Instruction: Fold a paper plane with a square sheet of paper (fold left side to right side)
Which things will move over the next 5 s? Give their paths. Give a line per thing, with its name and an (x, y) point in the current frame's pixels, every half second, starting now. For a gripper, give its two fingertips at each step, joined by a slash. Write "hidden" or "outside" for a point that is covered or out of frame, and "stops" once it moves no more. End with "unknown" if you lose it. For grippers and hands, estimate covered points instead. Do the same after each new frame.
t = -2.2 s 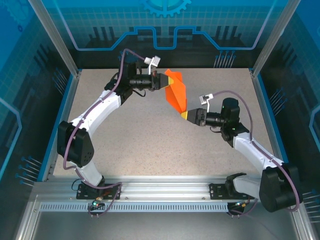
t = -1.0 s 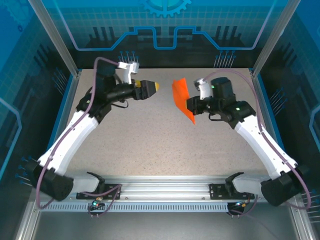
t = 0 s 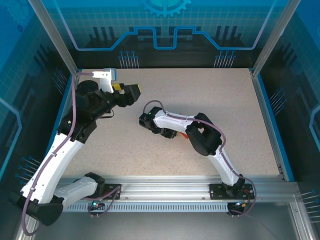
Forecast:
robot's left gripper: (124, 85)/(139, 85) (130, 91)/(144, 88) (151, 113)/(161, 109) (167, 124)/(173, 122) (171, 123)/(172, 122) (171, 126)/(172, 126) (172, 125)/(172, 125) (170, 125)/(172, 126) (162, 121)/(170, 124) (169, 135)/(179, 142) (173, 138)/(182, 146)
robot's right gripper: (179, 130)/(180, 127) (172, 137)/(180, 128) (184, 126)/(199, 123) (189, 122)/(204, 123) (186, 124)/(200, 124) (184, 121)/(191, 121) (183, 125)/(185, 124) stops

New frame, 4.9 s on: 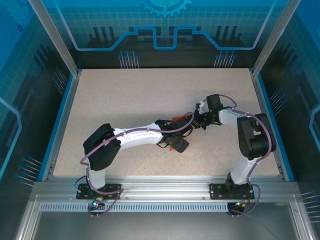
orange folded paper: (178, 130) (178, 131) (178, 131) (178, 131) (177, 130) (177, 129) (176, 127) (176, 125) stops
robot's left gripper: (173, 137)/(182, 146) (171, 140)/(179, 147) (173, 141)/(178, 145) (175, 143)/(176, 144) (176, 142)/(177, 143) (175, 139)/(176, 139) (177, 136)/(177, 135) (176, 133)/(176, 133) stops
robot's right gripper: (185, 123)/(185, 124) (185, 125)/(185, 126) (184, 126)/(185, 127) (184, 126)/(186, 128) (192, 114)/(201, 119) (192, 128)/(201, 133) (185, 128)/(193, 132) (181, 127)/(187, 131) (177, 124)/(183, 127) (176, 122)/(181, 126) (175, 122)/(180, 125)

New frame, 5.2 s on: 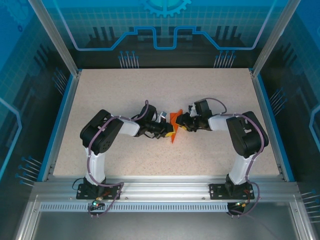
robot's left gripper: (174, 133)/(175, 132) (171, 135)/(174, 132) (167, 126)/(171, 122) (170, 124)/(172, 121) (172, 121)/(172, 121) stops
robot's right gripper: (176, 123)/(180, 126) (176, 123)/(180, 126) (176, 123)/(180, 126) (176, 123)/(180, 126) (176, 123)/(180, 126) (176, 123)/(180, 126) (175, 118)/(181, 122) (174, 116)/(180, 121) stops

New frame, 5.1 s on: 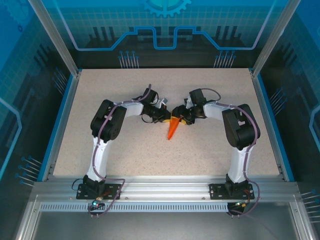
robot's left gripper: (172, 120)/(172, 120) (172, 120)/(172, 120) (172, 121)/(172, 121) (172, 121)/(172, 121) (172, 121)/(172, 121) (172, 121)/(172, 121) (171, 121)/(172, 120) (169, 120)/(172, 119) (175, 132)/(178, 131) (173, 133)/(176, 132) (172, 134)/(174, 134)
robot's right gripper: (172, 117)/(179, 121) (172, 117)/(179, 121) (173, 117)/(180, 121) (179, 114)/(180, 115) (178, 119)/(178, 119) (178, 120)/(178, 120) stops

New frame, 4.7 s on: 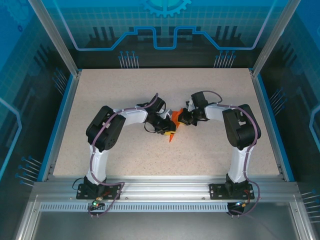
robot's right gripper: (178, 122)/(178, 122) (178, 122)/(178, 122) (178, 117)/(178, 117) (174, 126)/(174, 126) (172, 125)/(172, 125) (172, 125)/(172, 125) (176, 119)/(176, 120) (179, 115)/(179, 115) (181, 112)/(181, 112) (188, 106)/(188, 106) (174, 121)/(174, 121)

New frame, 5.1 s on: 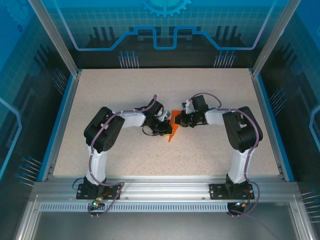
robot's left gripper: (172, 134)/(172, 134) (170, 133)/(170, 133) (172, 136)/(173, 135) (174, 135)/(176, 135) (173, 137)/(176, 136) (172, 136)/(174, 136) (172, 137)/(174, 137) (169, 141)/(170, 140) (167, 140)/(167, 140) (174, 133)/(175, 133) (172, 134)/(172, 134)

